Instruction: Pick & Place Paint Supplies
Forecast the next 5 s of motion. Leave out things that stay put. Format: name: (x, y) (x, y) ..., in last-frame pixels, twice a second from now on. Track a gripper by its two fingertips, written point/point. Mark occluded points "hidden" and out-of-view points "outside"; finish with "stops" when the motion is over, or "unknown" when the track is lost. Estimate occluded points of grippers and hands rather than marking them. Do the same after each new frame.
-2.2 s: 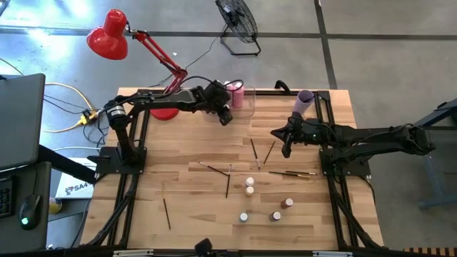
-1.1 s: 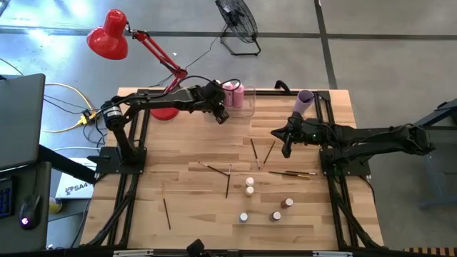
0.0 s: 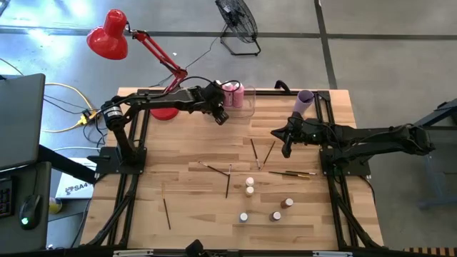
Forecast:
robot's left gripper: (219, 106)/(222, 110) (219, 106)/(222, 110) (217, 104)/(224, 111) (223, 102)/(229, 109) (229, 110)/(231, 114) (234, 120)/(234, 120) (204, 129)/(204, 129) (212, 121)/(212, 121) (215, 118)/(215, 118) (220, 114)/(220, 114) (220, 113)/(220, 113)
robot's right gripper: (271, 132)/(271, 132) (271, 132)/(271, 132) (271, 132)/(271, 132) (271, 132)/(271, 132) (271, 132)/(271, 132) (271, 132)/(271, 132) (270, 133)/(271, 133) (269, 132)/(269, 131) (269, 132)/(269, 131) (269, 131)/(269, 131) (260, 136)/(260, 136)

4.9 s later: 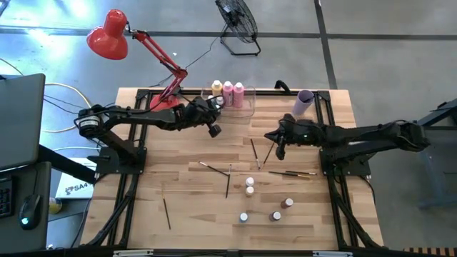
robot's left gripper: (220, 113)/(220, 113) (220, 113)/(220, 113) (220, 113)/(220, 113) (220, 113)/(220, 113) (220, 113)/(220, 113) (220, 113)/(220, 113) (220, 112)/(220, 112) (215, 111)/(215, 111) (223, 111)/(223, 111) (221, 106)/(221, 106) (219, 103)/(221, 105)
robot's right gripper: (264, 135)/(264, 135) (247, 135)/(247, 135) (244, 130)/(244, 130) (243, 125)/(243, 125) (245, 120)/(245, 120) (247, 117)/(247, 117) (240, 125)/(240, 125) (252, 121)/(252, 121) stops

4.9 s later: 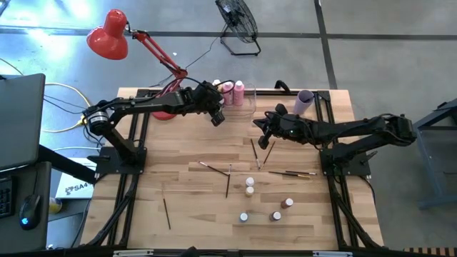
robot's left gripper: (220, 104)/(221, 106) (223, 106)/(223, 106) (226, 111)/(226, 111) (223, 109)/(223, 109) (221, 109)/(221, 109) (218, 111)/(218, 111) (215, 110)/(215, 110) (214, 110)/(214, 110) (216, 110)/(216, 110) (226, 103)/(226, 103) (216, 111)/(216, 111)

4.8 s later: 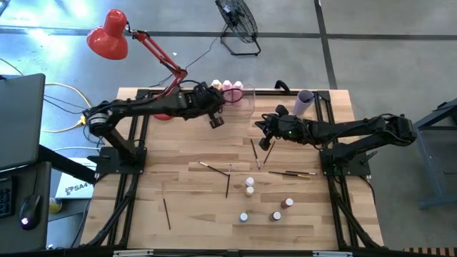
robot's left gripper: (219, 103)/(219, 103) (214, 121)/(214, 121) (208, 130)/(208, 130) (200, 137)/(200, 137) (200, 147)/(200, 147) (200, 145)/(200, 145) (200, 145)/(200, 145) (202, 141)/(202, 141) stops
robot's right gripper: (255, 123)/(255, 123) (256, 124)/(256, 124) (255, 126)/(255, 126) (256, 128)/(256, 128) (259, 139)/(259, 139) (280, 154)/(280, 154) (293, 176)/(293, 176) (306, 191)/(306, 191) (296, 187)/(298, 186) (286, 194)/(292, 192) (282, 199)/(287, 198)

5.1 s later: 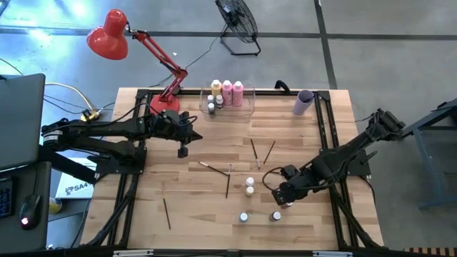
robot's right gripper: (284, 200)/(288, 198) (287, 189)/(291, 186) (291, 196)/(296, 194) (291, 197)/(295, 194) (290, 197)/(294, 194) (290, 199)/(298, 194) (287, 201)/(295, 197) (286, 202)/(294, 198) stops

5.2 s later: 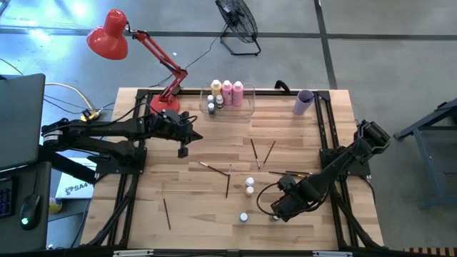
small red paint bottle with white cap: hidden hidden hidden hidden hidden hidden hidden (249, 122) (244, 102) (239, 96) hidden
robot's right gripper: (287, 204)/(291, 201) (287, 204)/(292, 201) (286, 205)/(291, 201) (286, 204)/(291, 201) (287, 199)/(292, 196) (282, 178)/(286, 175) (265, 154)/(268, 151) (254, 117)/(257, 113) (249, 105)/(252, 101) (241, 96)/(245, 92) (240, 98)/(244, 94)

